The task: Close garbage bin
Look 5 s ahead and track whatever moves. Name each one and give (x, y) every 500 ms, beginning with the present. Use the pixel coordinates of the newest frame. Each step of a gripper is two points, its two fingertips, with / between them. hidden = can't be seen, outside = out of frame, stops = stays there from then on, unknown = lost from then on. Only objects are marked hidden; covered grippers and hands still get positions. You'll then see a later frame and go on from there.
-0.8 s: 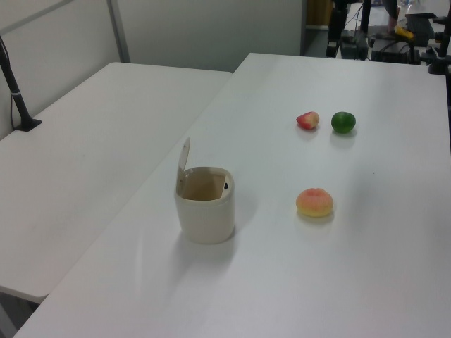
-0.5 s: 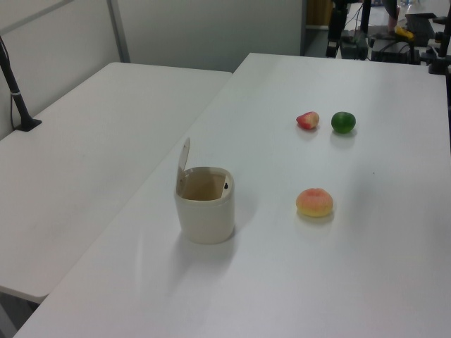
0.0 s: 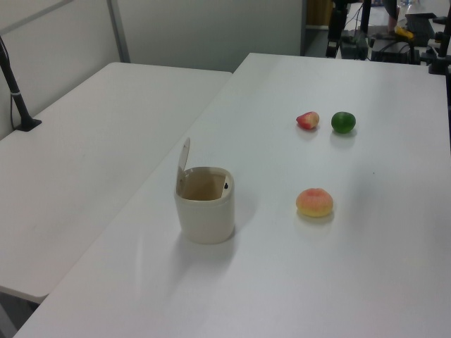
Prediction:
gripper: (334, 46)/(330, 57) (332, 49)/(330, 58) (330, 57)/(330, 58) (323, 67)/(323, 67) (293, 74)/(293, 74) (257, 83)/(257, 83) (223, 94)/(223, 94) (199, 111)/(199, 111) (184, 124)/(184, 124) (178, 131)/(178, 131) (178, 139)/(178, 139)

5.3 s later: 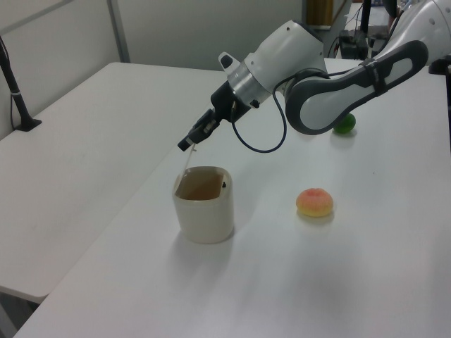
small cream garbage bin with lid: (204, 202) (207, 202) (207, 204) (212, 207) stops
gripper: (181, 148)/(181, 148) (195, 161)/(195, 161) (208, 176)/(208, 176) (214, 182)/(214, 182) (217, 187)/(217, 187) (224, 193)/(224, 194) (225, 192)/(225, 193) (238, 160)/(238, 160) (303, 103)/(302, 109) (345, 50)/(337, 62) (354, 30)/(345, 40)

